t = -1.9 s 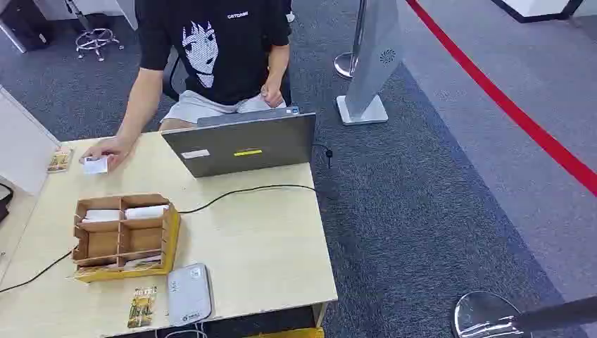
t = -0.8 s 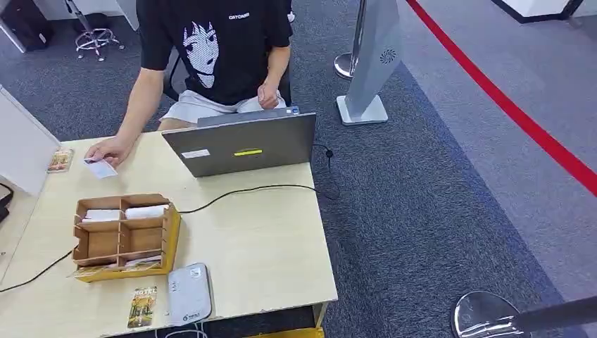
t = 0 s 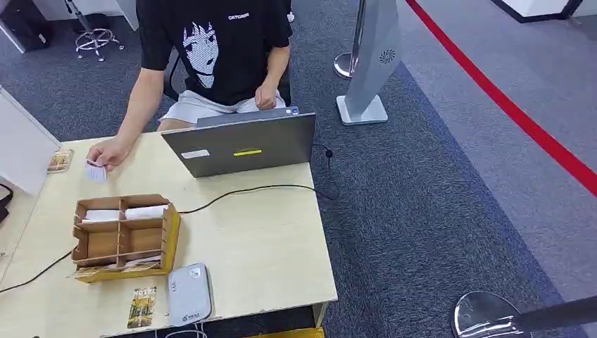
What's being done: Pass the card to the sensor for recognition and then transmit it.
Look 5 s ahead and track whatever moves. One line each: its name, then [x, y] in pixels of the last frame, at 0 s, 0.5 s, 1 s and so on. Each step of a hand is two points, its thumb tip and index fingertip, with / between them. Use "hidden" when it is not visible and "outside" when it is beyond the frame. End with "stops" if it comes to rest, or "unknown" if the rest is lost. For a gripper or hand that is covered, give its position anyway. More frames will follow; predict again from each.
white ID card: [95, 171] [94, 165] [90, 186] [83, 186] [80, 175] [100, 202] [139, 236] [178, 261] [189, 278] [201, 295] [191, 307]
yellow hotel key card: [137, 267] [137, 267] [137, 267] [137, 267] [137, 267] [137, 267] [137, 267] hidden hidden [124, 265] [125, 267]
wooden organizer box with yellow base: [125, 237] [125, 237] [125, 237] [125, 237] [125, 237] [125, 237] [125, 237] [123, 237] [118, 236] [113, 235] [113, 237]
left robot hand: outside [57, 281]/[1, 269] [69, 232]/[37, 189] [82, 199]/[73, 169] [74, 183]/[74, 170] [95, 210]/[96, 200] [135, 243]/[136, 234] [172, 267]/[174, 257] [183, 284]/[186, 273] [194, 301]/[197, 289] [185, 312]/[188, 301]
human hand on the left: [98, 163]/[89, 161] [93, 160]/[83, 157] [96, 173]/[87, 173] [106, 179]/[94, 178] [94, 168]/[74, 166] [87, 168]/[72, 167] [85, 171]/[76, 173] [87, 176]/[75, 180] [89, 182]/[68, 190] [91, 188]/[61, 200] [97, 198]/[81, 198]
human hand on the right: [257, 96]/[259, 104] [255, 100]/[257, 106] [255, 104]/[259, 110] [256, 105]/[260, 110] [257, 103]/[261, 109] [263, 105]/[268, 112] [270, 108]/[274, 114] stops

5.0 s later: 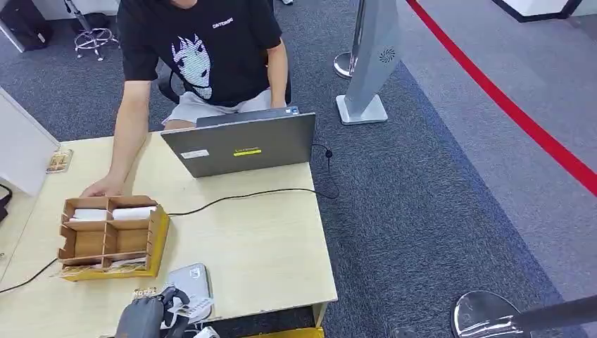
white ID card: [191, 307] [173, 312] [164, 312] [148, 294] [104, 251] [85, 213] [92, 186] [98, 159] [100, 154] stops
left robot hand: [185, 312]/[188, 301] [165, 317]/[168, 303] [158, 317]/[161, 304] [144, 299]/[146, 286] [103, 257]/[104, 242] [81, 246]/[78, 219] [83, 263]/[74, 218] [85, 280]/[71, 216] [93, 291]/[91, 227] [102, 299]/[113, 239] [104, 303]/[112, 243]
human hand on the left: [97, 198]/[81, 198] [97, 198]/[80, 198] [96, 198]/[80, 198] [88, 193]/[69, 201] [99, 199]/[83, 208] [101, 196]/[88, 202] [87, 179]/[72, 185] [73, 163]/[56, 169] [101, 161]/[89, 165] [132, 163]/[125, 166] [134, 167]/[127, 170]

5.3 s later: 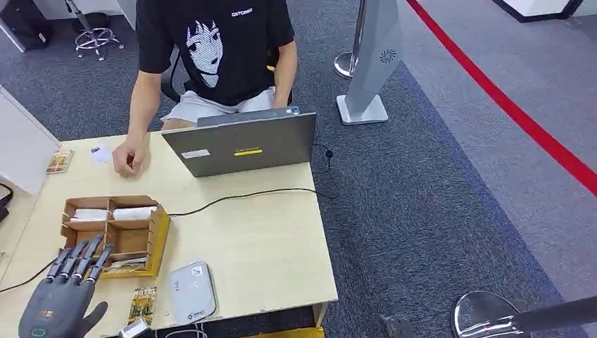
yellow hotel key card: [125, 267] [125, 267] [125, 267] [125, 267] [125, 267] [125, 266] [122, 259] [99, 227] [53, 180] [80, 140] [63, 156]
left robot hand: [104, 304]/[112, 246] [107, 303]/[108, 246] [104, 293]/[99, 236] [112, 286]/[107, 229] [119, 283]/[115, 232] [118, 273]/[118, 249] [110, 262]/[115, 251] [87, 229]/[96, 214] [37, 181]/[46, 168] [48, 187]/[21, 154] outside
right robot hand: [379, 337]/[381, 317] outside [375, 337]/[374, 323] [371, 337]/[369, 321] [368, 337]/[367, 319] [367, 337]/[366, 318] [365, 337]/[365, 317] [363, 337]/[363, 317] [361, 337]/[361, 316] [362, 337]/[362, 318] outside
human hand on the left: [135, 169]/[128, 173] [134, 169]/[127, 173] [134, 168]/[128, 173] [134, 168]/[128, 173] [134, 168]/[128, 173] [133, 168]/[128, 173] [133, 168]/[128, 173] [121, 164]/[114, 171] [71, 157]/[64, 173] [89, 135]/[75, 139] [63, 152]/[56, 150]

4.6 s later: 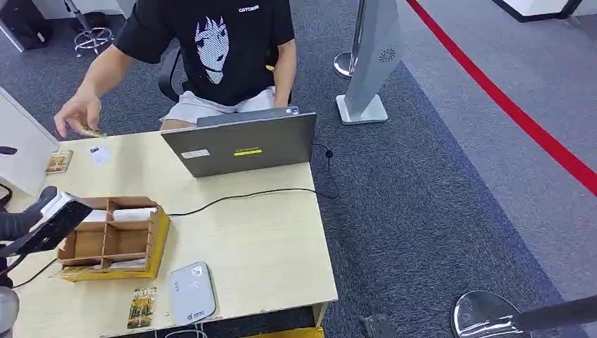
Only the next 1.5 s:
yellow hotel key card: [89, 131] [56, 162] stops
human hand on the left: [93, 128]/[77, 129] [56, 158]/[50, 155] [63, 162]/[56, 164] [69, 165]/[62, 174]

